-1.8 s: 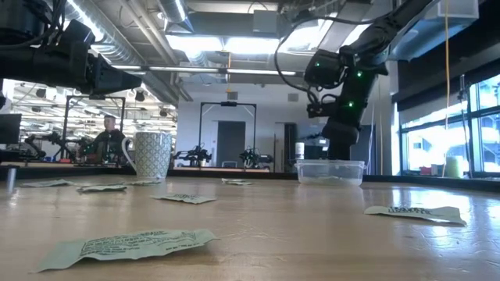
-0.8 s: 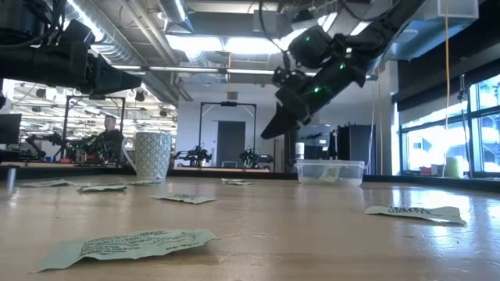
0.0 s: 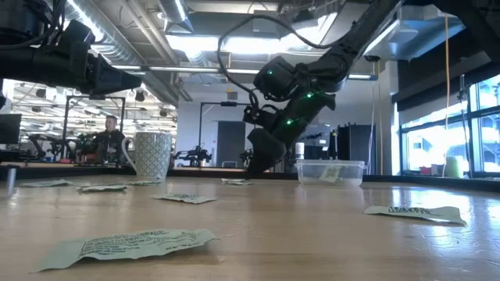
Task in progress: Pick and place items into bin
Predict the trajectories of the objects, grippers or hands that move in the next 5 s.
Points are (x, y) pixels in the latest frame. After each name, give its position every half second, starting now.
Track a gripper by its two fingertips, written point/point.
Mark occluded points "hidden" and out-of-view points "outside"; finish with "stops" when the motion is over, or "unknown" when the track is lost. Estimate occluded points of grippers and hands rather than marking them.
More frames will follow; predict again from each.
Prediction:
pale green packet: (237, 183) (237, 183) (236, 181) (261, 159) (300, 147) (319, 152) (324, 166) (326, 173) stops
robot's right gripper: (246, 179)/(250, 178) (247, 184)/(250, 183) (250, 194)/(251, 193) (263, 161)/(264, 160) (315, 132)/(316, 131) (333, 155)/(333, 155) (333, 156)/(333, 155) (300, 137)/(303, 136) (253, 133)/(256, 134) (235, 168)/(239, 167) (238, 182)/(241, 180)

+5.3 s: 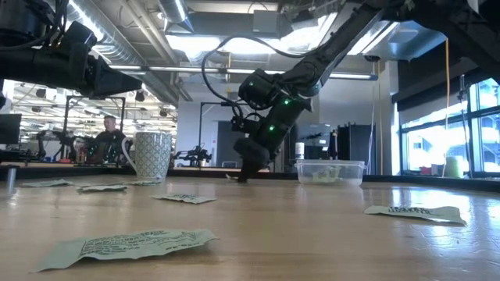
pale green packet: (235, 179) (260, 153) (281, 149) (301, 153) (320, 157) (320, 169) (320, 174) stops
robot's right gripper: (244, 184)/(245, 184) (261, 158)/(262, 158) (307, 134)/(308, 134) (323, 155)/(323, 155) (325, 155)/(325, 155) (319, 148)/(321, 148) (355, 150)/(348, 151) (400, 152)/(387, 154) (435, 195)/(416, 194) (429, 183)/(406, 184) (470, 194)/(433, 200)

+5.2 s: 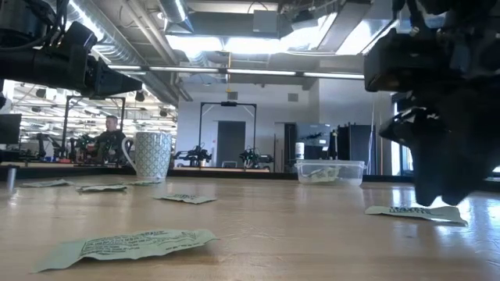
pale green packet: (416, 214) (415, 212) (413, 212) (403, 208) (364, 127) (323, 125) (326, 154) (324, 165) (323, 173) stops
robot's left gripper: (141, 88)/(142, 87) (141, 88)/(142, 87) (141, 88)/(142, 87) (141, 88)/(142, 87) (141, 88)/(142, 87) (141, 88)/(142, 87) (141, 88)/(142, 87) (142, 87)/(142, 86) (142, 85)/(140, 83) (146, 123)/(141, 122) (156, 172)/(151, 176)
robot's right gripper: (454, 203)/(428, 204) (449, 237)/(427, 231) (439, 229)/(418, 224) (426, 223)/(424, 223) (369, 117)/(368, 117) (328, 126)/(328, 126) (335, 157)/(335, 156) (336, 161)/(337, 158) (325, 114)/(329, 115) (321, 96)/(324, 99) (320, 96)/(324, 99)

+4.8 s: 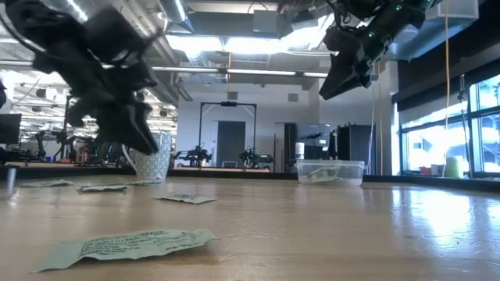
pale green packet: (142, 183) (143, 183) (149, 180) (187, 151) (276, 88) (317, 133) (314, 173) stops
robot's left gripper: (157, 153)/(152, 155) (154, 181)/(149, 185) (148, 185)/(147, 186) (201, 149)/(200, 149) (292, 80)/(293, 80) (324, 128)/(325, 128) (320, 146)/(322, 147) (290, 109)/(289, 110) (234, 154)/(228, 153) (216, 166)/(207, 166) (212, 182)/(204, 183)
robot's right gripper: (320, 95)/(324, 99) (321, 96)/(325, 100) (322, 97)/(325, 100) (335, 92)/(337, 94) (355, 110)/(357, 113) (360, 91)/(362, 95) (363, 95)/(365, 98) (369, 105)/(371, 107) (371, 107)/(372, 110) (366, 100)/(367, 102) (366, 100)/(367, 103)

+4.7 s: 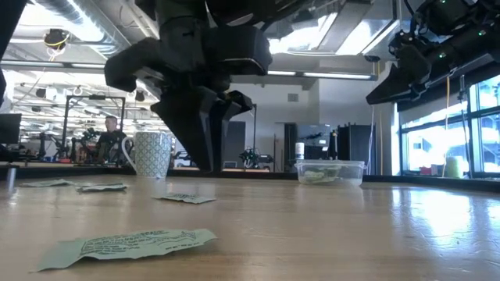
pale green packet: (185, 198) (186, 198) (187, 198) (191, 195) (246, 171) (308, 145) (321, 156) (322, 168) stops
robot's left gripper: (215, 169)/(206, 169) (207, 197)/(200, 198) (208, 197)/(204, 198) (209, 195)/(209, 195) (310, 131)/(310, 131) (337, 109)/(337, 109) (328, 147)/(328, 147) (317, 141)/(320, 142) (262, 96)/(262, 95) (184, 105)/(183, 104) (102, 136)/(106, 138)
robot's right gripper: (366, 100)/(367, 102) (366, 101)/(368, 103) (367, 102)/(368, 104) (367, 102)/(368, 104) (366, 101)/(368, 103) (366, 100)/(367, 103) (367, 102)/(368, 104) (368, 102)/(369, 105) (373, 111)/(375, 113) (375, 112)/(376, 115) (372, 109)/(374, 111)

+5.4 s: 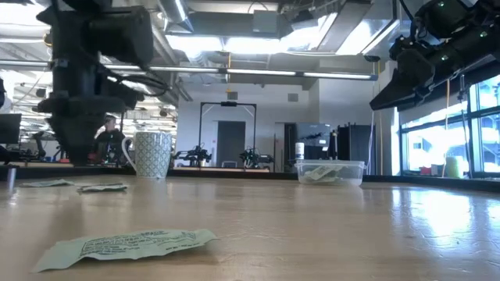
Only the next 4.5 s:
pale green packet: (48, 183) (48, 183) (49, 183) (50, 183) (50, 183) (50, 183) (49, 184) (41, 185) (27, 186) (23, 187)
robot's left gripper: (77, 163)/(81, 165) (52, 181)/(56, 183) (53, 185)/(54, 185) (60, 182)/(60, 182) (55, 182)/(58, 183) (51, 189)/(51, 189) (43, 188)/(49, 190) (45, 190)/(45, 190) (16, 192)/(27, 194) (18, 194)/(25, 196)

